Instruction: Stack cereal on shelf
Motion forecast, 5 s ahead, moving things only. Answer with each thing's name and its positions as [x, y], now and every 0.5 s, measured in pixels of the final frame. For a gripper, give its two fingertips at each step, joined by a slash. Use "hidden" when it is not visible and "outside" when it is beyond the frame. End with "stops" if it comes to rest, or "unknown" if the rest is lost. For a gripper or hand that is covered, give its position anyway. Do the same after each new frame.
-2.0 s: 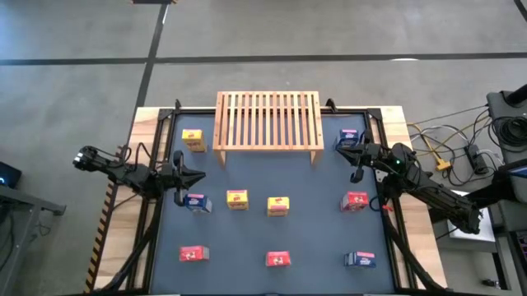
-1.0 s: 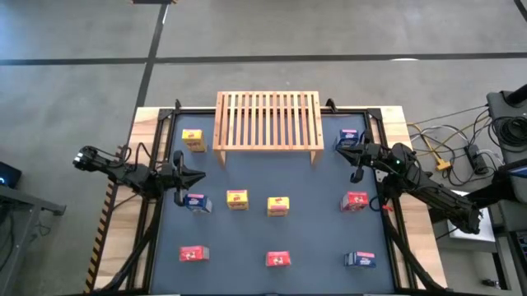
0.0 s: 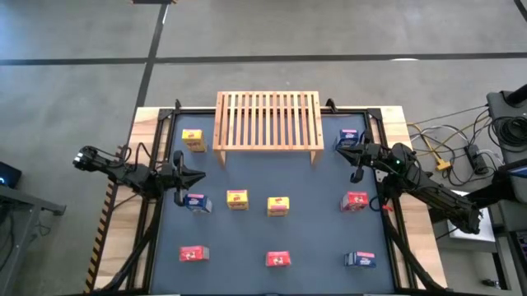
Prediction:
robot's left gripper: [206, 174]/[206, 174] [206, 174]/[206, 174] [206, 174]/[206, 174] [206, 174]/[206, 174] [206, 174]/[206, 174] [206, 174]/[206, 174] [206, 174]/[206, 174] [206, 174]/[206, 174] [205, 174]/[205, 174] [202, 163]/[202, 163] [197, 156]/[197, 156]

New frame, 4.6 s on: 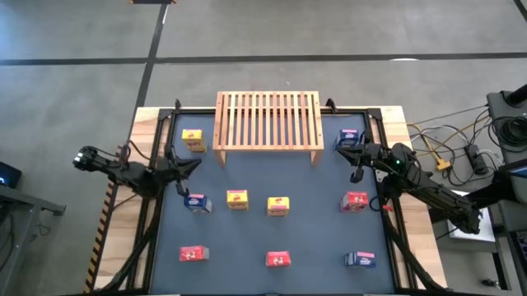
robot's left gripper: [201, 159]/[201, 159] [196, 155]/[196, 155] [199, 148]/[199, 148] [216, 140]/[219, 146] [225, 136]/[234, 148] [232, 139]/[239, 150] [239, 144]/[245, 156] [248, 157]/[252, 169] [249, 163]/[252, 175] [249, 169]/[252, 181] [255, 182]/[257, 192]

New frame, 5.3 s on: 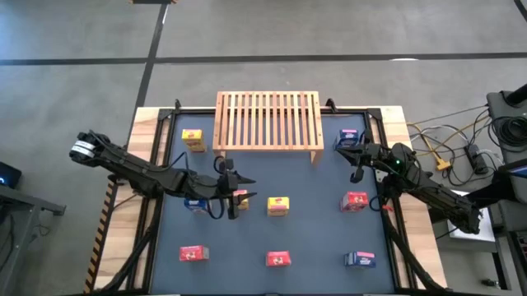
yellow cereal box: [237, 200] [237, 200] [237, 200] [237, 200] [237, 200] [237, 200] [238, 200] [238, 192] [234, 150] [230, 113] [231, 99]
robot's left gripper: [255, 182]/[257, 192] [254, 181]/[256, 193] [244, 180]/[246, 191] [235, 181]/[239, 194] [229, 189]/[232, 202] [228, 189]/[231, 202] [230, 192]/[232, 201] [232, 186]/[233, 195] [223, 141]/[225, 151] [218, 102]/[220, 110] [223, 90]/[225, 98]

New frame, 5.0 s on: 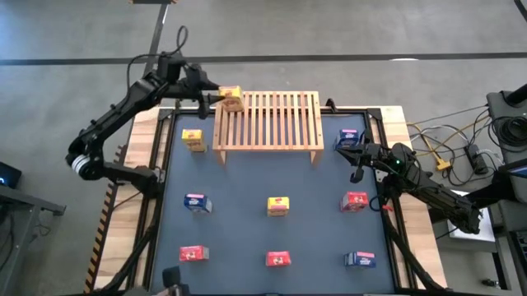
robot's left gripper: [223, 90]/[225, 98] [219, 84]/[221, 92] [223, 86]/[225, 93] [220, 86]/[223, 95] [206, 88]/[209, 99] [204, 121]/[204, 133] [211, 138]/[209, 149] [221, 147]/[222, 159] [229, 148]/[230, 161] [225, 145]/[226, 158] [210, 143]/[211, 156]

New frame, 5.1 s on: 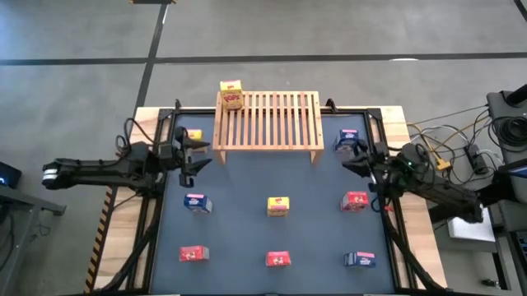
robot's left gripper: [211, 145]/[213, 158] [209, 145]/[211, 158] [196, 137]/[199, 149] stops
robot's right gripper: [338, 166]/[338, 166] [322, 173]/[322, 173] [304, 186]/[304, 186] [292, 200]/[291, 193] [300, 199]/[298, 191] [299, 199]/[298, 191] [293, 208]/[291, 191] [288, 212]/[286, 193] [281, 218]/[278, 200] [280, 214]/[279, 203] [280, 209]/[278, 201]

